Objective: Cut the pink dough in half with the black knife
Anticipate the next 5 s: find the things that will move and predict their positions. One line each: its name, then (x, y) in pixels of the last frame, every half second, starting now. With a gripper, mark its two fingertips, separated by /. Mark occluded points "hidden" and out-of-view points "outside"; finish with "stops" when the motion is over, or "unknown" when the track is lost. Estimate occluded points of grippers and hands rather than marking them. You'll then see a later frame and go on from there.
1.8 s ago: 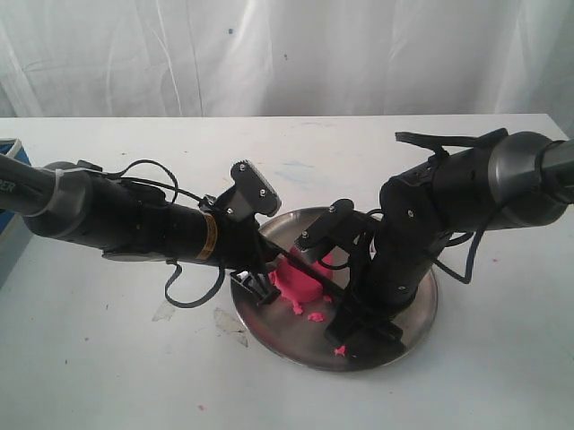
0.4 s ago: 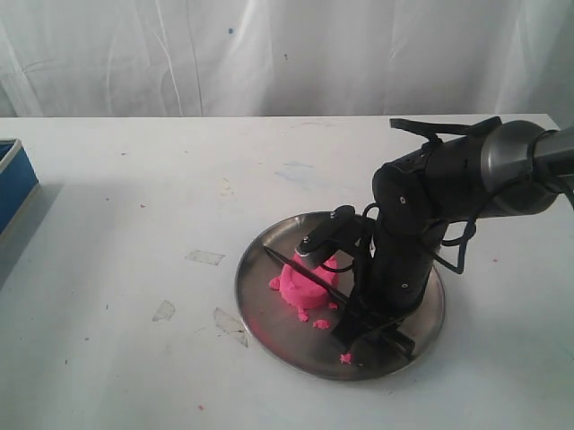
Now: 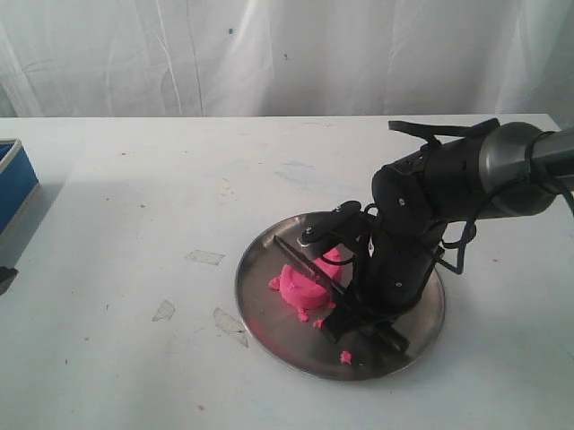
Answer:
black knife: (343, 294) (352, 283) (352, 283) (361, 264) (343, 294) (340, 307) (339, 296) (380, 259) (391, 261) (379, 271) (378, 271)
pink dough half: (300, 289) (300, 289) (300, 289) (300, 289) (299, 291) (292, 299) (288, 304) stops
pink dough half: (324, 265) (340, 252) stops
robot's right gripper: (365, 332)/(376, 322) (372, 318)/(385, 310) (371, 317)/(383, 309) (376, 300)/(387, 289) (367, 331)/(379, 321) (364, 348)/(375, 337) (358, 338)/(369, 327) (417, 269)/(430, 260) (392, 306)/(406, 301) (388, 308)/(409, 301) (382, 306)/(413, 295)

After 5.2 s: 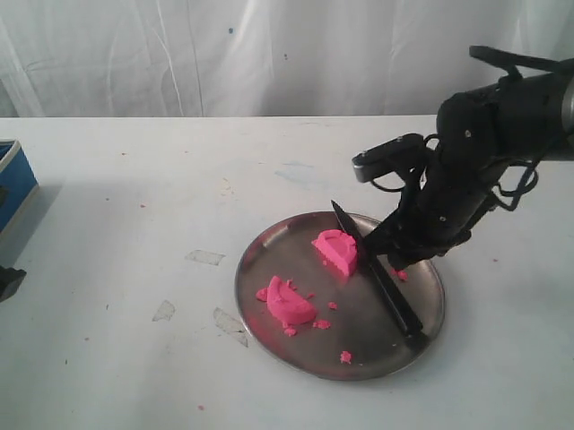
robot's left gripper: outside outside outside outside (0, 207)/(5, 209) (0, 207)/(5, 209) (1, 207)/(5, 209) outside outside outside outside
robot's right gripper: (391, 270)/(420, 258) (503, 254)/(503, 254) (563, 109)/(563, 109) outside outside outside outside stops

